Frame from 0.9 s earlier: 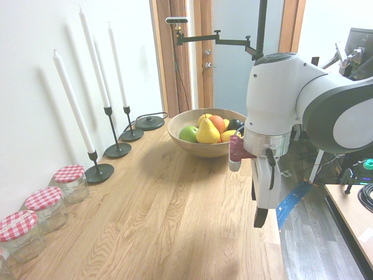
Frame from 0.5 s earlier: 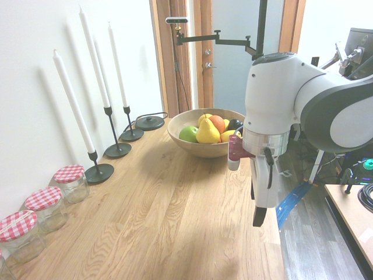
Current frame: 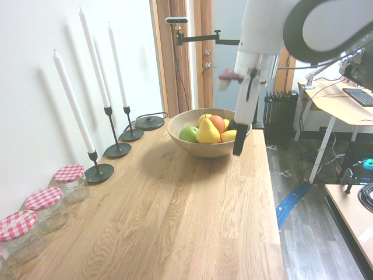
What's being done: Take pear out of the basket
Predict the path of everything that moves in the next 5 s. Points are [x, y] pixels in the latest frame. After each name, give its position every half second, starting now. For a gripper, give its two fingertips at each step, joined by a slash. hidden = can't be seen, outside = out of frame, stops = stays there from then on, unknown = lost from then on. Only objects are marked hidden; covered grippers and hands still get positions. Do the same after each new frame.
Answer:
yellow pear: [207, 132] [207, 132] [207, 132] [207, 133] [207, 134] [208, 133] [209, 133] [208, 104] [201, 144] [192, 202] [195, 192]
gripper: [241, 141]/[237, 155] [235, 102]/[226, 110] [228, 109]/[218, 117] [220, 121]/[210, 130] [212, 128]/[202, 137] [212, 128]/[202, 137] [211, 129]/[203, 136] [210, 108]/[203, 112] [191, 111]/[186, 120] [190, 189]/[186, 207] [195, 187]/[190, 201]

